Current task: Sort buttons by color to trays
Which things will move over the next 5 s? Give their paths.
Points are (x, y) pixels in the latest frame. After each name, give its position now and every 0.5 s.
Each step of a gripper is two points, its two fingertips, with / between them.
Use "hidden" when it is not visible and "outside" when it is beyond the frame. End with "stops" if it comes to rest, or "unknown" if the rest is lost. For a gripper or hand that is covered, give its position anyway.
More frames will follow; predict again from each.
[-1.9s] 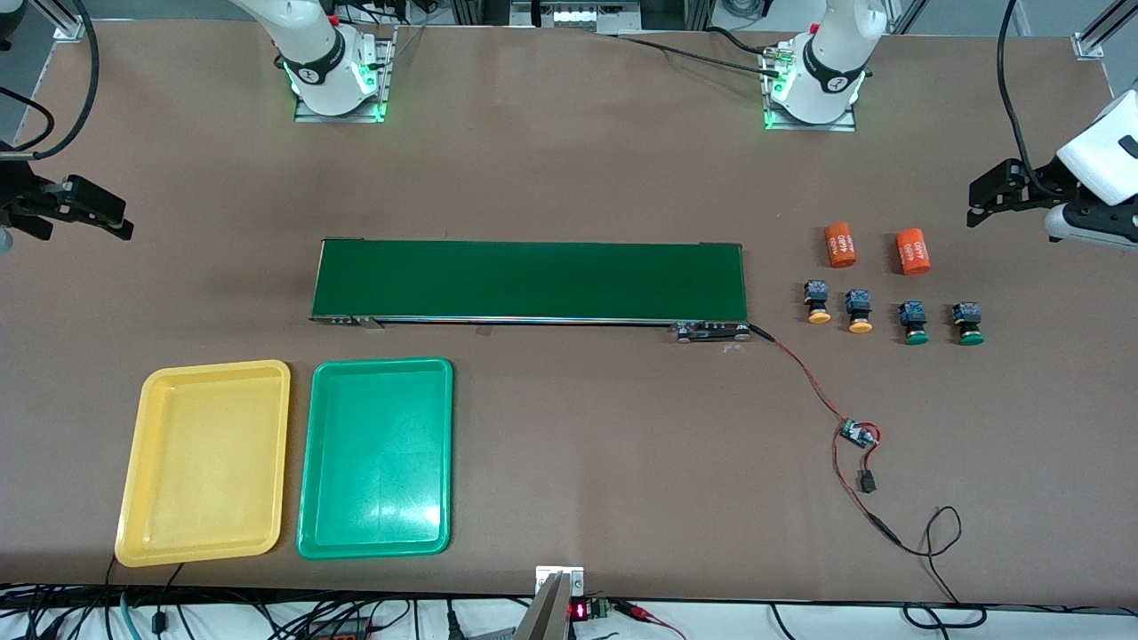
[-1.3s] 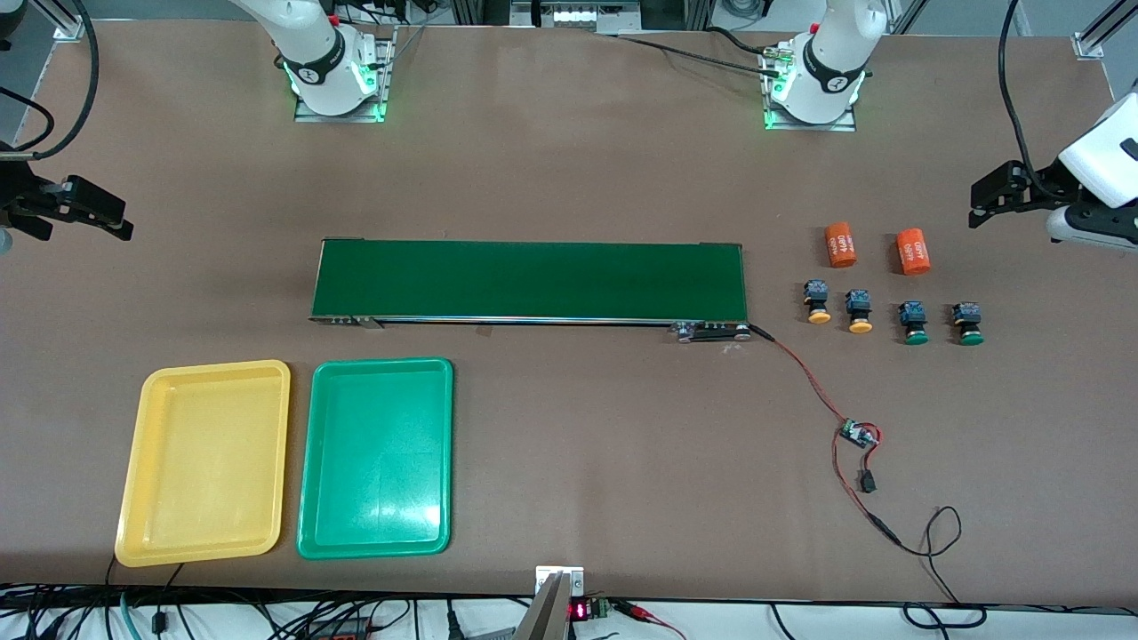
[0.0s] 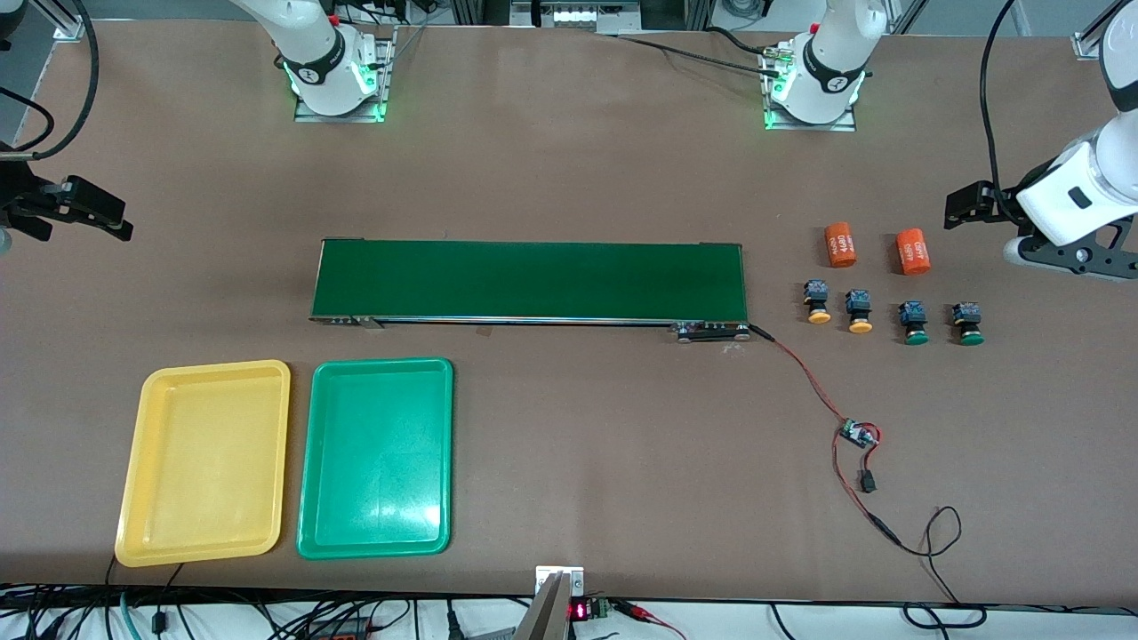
orange cylinder: (839, 244) (839, 244) (839, 244) (839, 244) (839, 244) (839, 244) (849, 258) (869, 271) hidden (709, 281) (704, 280)
robot's left gripper: (947, 223)/(1015, 235) (919, 231)/(981, 239) (881, 242)/(934, 248) (845, 242)/(893, 246) (825, 250)/(869, 253) (824, 244)/(859, 246) (836, 260)/(860, 261) (866, 264)/(893, 268) (791, 261)/(812, 278) (722, 269)/(730, 293) (702, 271)/(704, 295)

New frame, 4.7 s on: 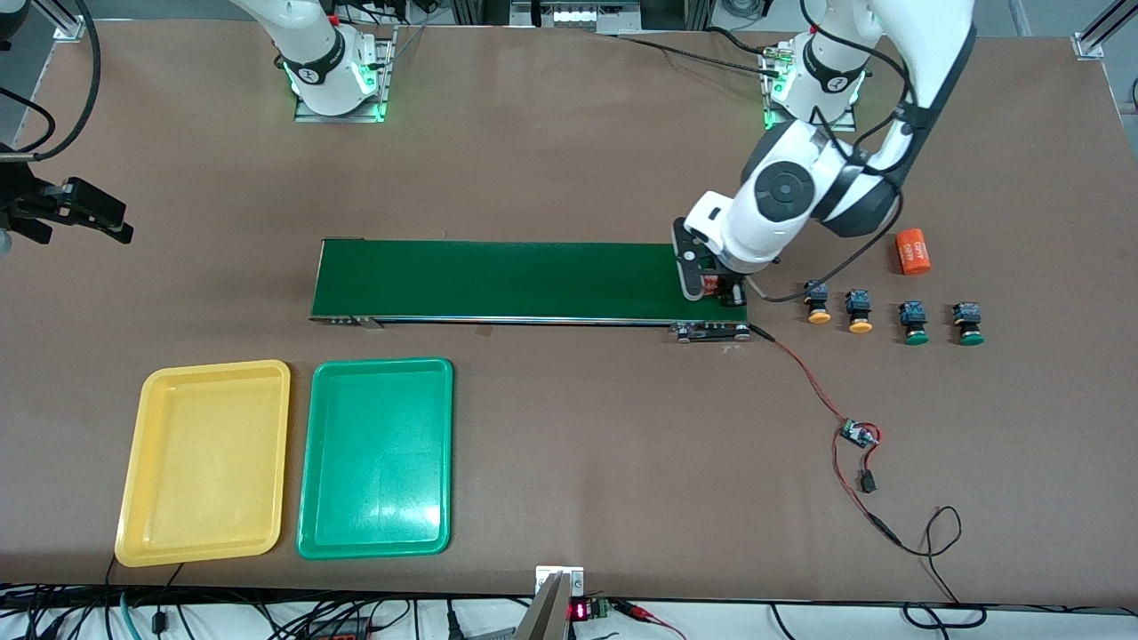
orange cylinder: (709, 281) (701, 280) (692, 279) (683, 279) (673, 278) (663, 277) (654, 276) (643, 276) (633, 276) (622, 276) (612, 276)
robot's left gripper: (711, 271)/(716, 295) (701, 270)/(704, 295) (707, 263)/(712, 309) (779, 262)/(802, 312) (859, 290)/(912, 322) (850, 282)/(908, 291) (808, 290)/(858, 294) (793, 290)/(837, 292) (801, 295)/(821, 296) (821, 276)/(843, 277) (737, 260)/(759, 261)

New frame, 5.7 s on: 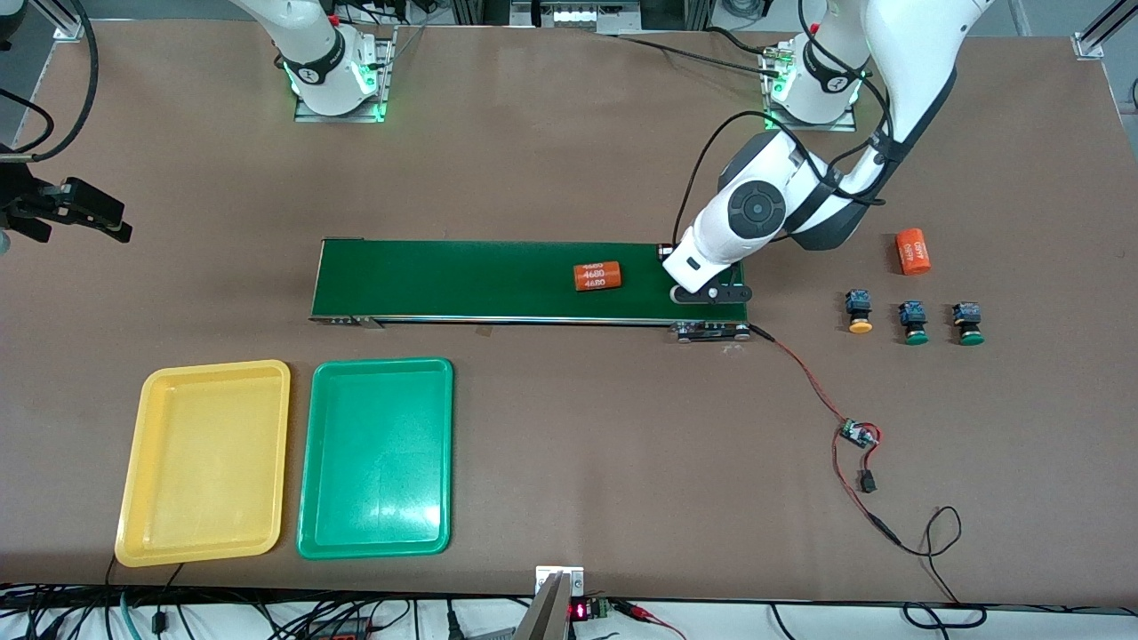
orange cylinder: (597, 276) (587, 276) (577, 276) (566, 276) (555, 276) (547, 276) (537, 276) (526, 276) (515, 276) (505, 275) (494, 274)
yellow push button: hidden hidden (668, 272) (658, 272) (648, 272) (639, 272) (630, 272) (618, 272) (608, 272) (597, 272) (586, 272)
robot's left gripper: (672, 262)/(692, 261) (666, 264)/(696, 262) (739, 273)/(792, 261) (845, 311)/(900, 309) (847, 309)/(896, 314) (838, 302)/(880, 305) (844, 299)/(864, 299) (851, 291)/(872, 291) (782, 273)/(804, 275) (690, 265)/(711, 266) (672, 266)/(693, 267)

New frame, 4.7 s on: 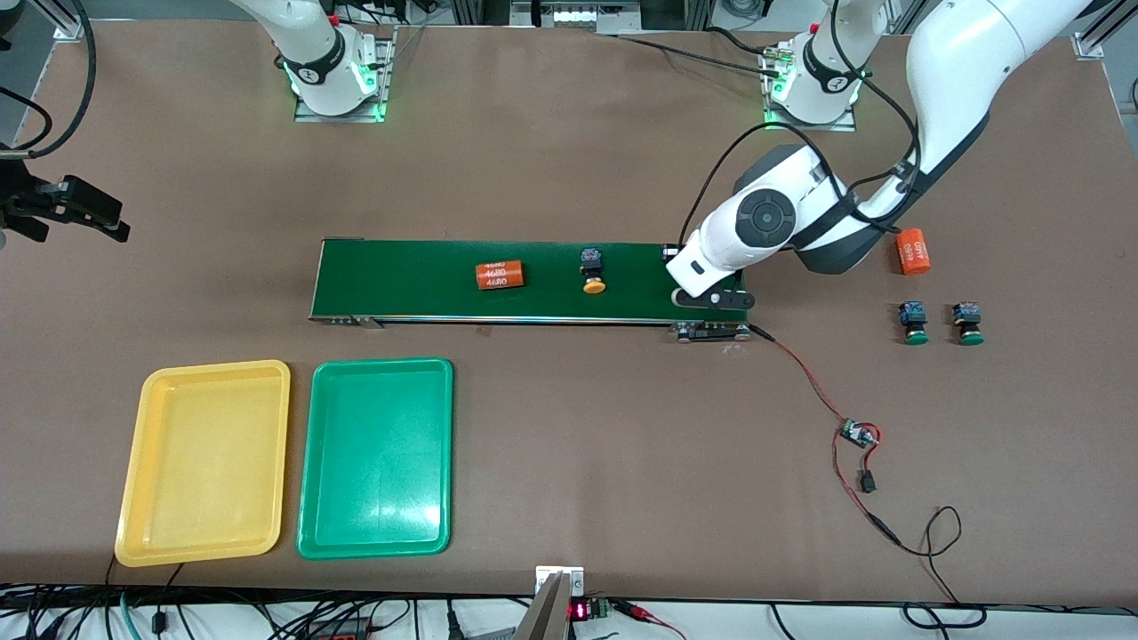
orange cylinder: (500, 274) (488, 274) (477, 274) (466, 274) (455, 274) (444, 274) (434, 274) (421, 274) (410, 274) (401, 274) (390, 274)
orange cylinder: (912, 251) (912, 251) (912, 251) (912, 251) (912, 251) (912, 251) (912, 251) (912, 251) (917, 259) (924, 270) (846, 274)
yellow push button: (592, 272) (580, 272) (570, 271) (559, 270) (548, 270) (537, 270) (526, 270) (515, 270) hidden hidden hidden
yellow push button: hidden (674, 279) (667, 279) (657, 279) (646, 279) (635, 279) (624, 279) (613, 279) (602, 279) (591, 279) (581, 279)
robot's left gripper: (677, 262)/(697, 263) (664, 267)/(701, 267) (703, 273)/(757, 272) (791, 289)/(848, 296) (857, 299)/(914, 311) (914, 286)/(971, 295) (936, 269)/(989, 272) (888, 251)/(933, 254) (893, 251)/(917, 253) (913, 264)/(939, 268) (839, 273)/(863, 287)
robot's right gripper: (48, 235)/(123, 235) (44, 234)/(118, 235) (53, 240)/(126, 241) (70, 250)/(142, 251) (137, 271)/(206, 267) (237, 292)/(299, 287) (377, 284)/(433, 281) (448, 264)/(500, 260) stops

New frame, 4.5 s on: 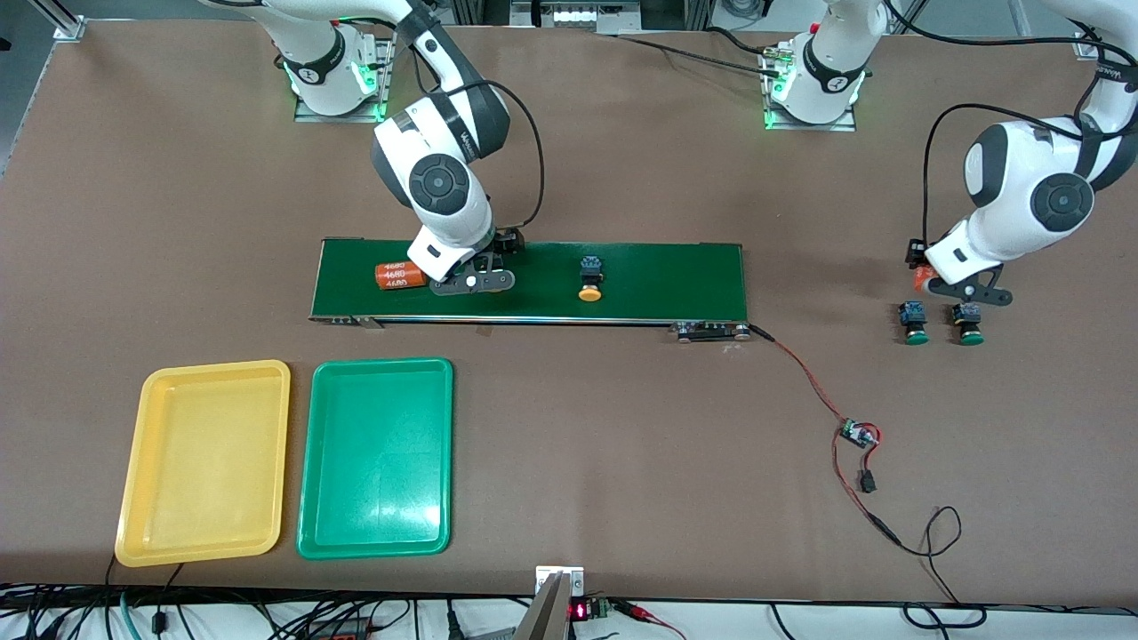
orange cylinder: (400, 274) (389, 274) (378, 274) hidden (354, 274) (345, 274) (336, 274) (327, 272) (313, 275) (282, 290) (265, 302)
orange cylinder: (925, 270) (842, 274) (759, 279) (686, 278) (664, 277) (656, 277) (646, 277) (636, 277) (624, 277) (614, 277) (604, 277)
yellow push button: (590, 279) (580, 279) (570, 279) (559, 279) (547, 278) (537, 277) (527, 277) (517, 277) (507, 277) (495, 277) (485, 277)
robot's left gripper: (913, 265)/(939, 269) (835, 273)/(858, 287) (754, 269)/(768, 291) (679, 266)/(688, 289) (676, 259)/(693, 302) (752, 250)/(790, 288) (845, 278)/(898, 291) (903, 309)/(952, 309) (892, 319)/(938, 318) (900, 316)/(920, 316) (884, 291)/(906, 294)
robot's right gripper: (457, 258)/(505, 254) (456, 264)/(503, 260) (467, 260)/(488, 260) (406, 307)/(428, 310) (260, 363)/(284, 362) (222, 386)/(246, 383) (222, 415)/(245, 411) (218, 426)/(255, 420) (218, 390)/(272, 382) (285, 333)/(338, 326) (365, 300)/(416, 298)

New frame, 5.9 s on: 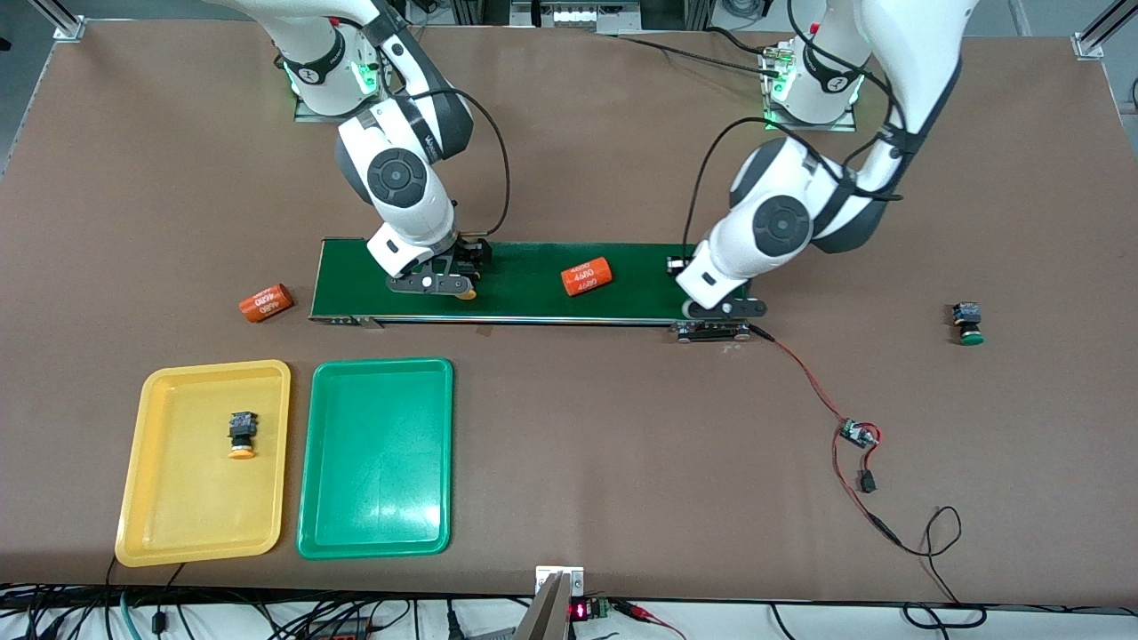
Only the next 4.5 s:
orange cylinder: (585, 276) (575, 276) (565, 276) (555, 276) (545, 276) (535, 276) (525, 276) (513, 276) (503, 276) (493, 276)
yellow push button: (468, 277) hidden hidden hidden hidden hidden (183, 428) (191, 438) (203, 442) (204, 443)
green push button: hidden hidden hidden (651, 274) (641, 274) (631, 274) (621, 274) (609, 274) (599, 274) (589, 274)
green push button: (967, 324) (967, 324) (967, 324) (967, 324) (967, 324) (967, 324) (967, 324) (967, 324) (972, 310) (906, 310)
robot's left gripper: (678, 273)/(698, 273) (657, 266)/(689, 266) (719, 261)/(770, 254) (848, 290)/(900, 284) (938, 296)/(991, 298) (968, 317)/(1020, 321) (946, 315)/(994, 317) (954, 317)/(976, 318) (958, 301)/(979, 303) (905, 298)/(925, 301)
robot's right gripper: (425, 262)/(473, 265) (433, 260)/(480, 262) (439, 270)/(467, 271) (429, 290)/(450, 292) (297, 360)/(320, 361) (215, 390)/(238, 387) (177, 419)/(201, 413) (185, 432)/(207, 426) (165, 426)/(215, 411) (144, 382)/(201, 369)

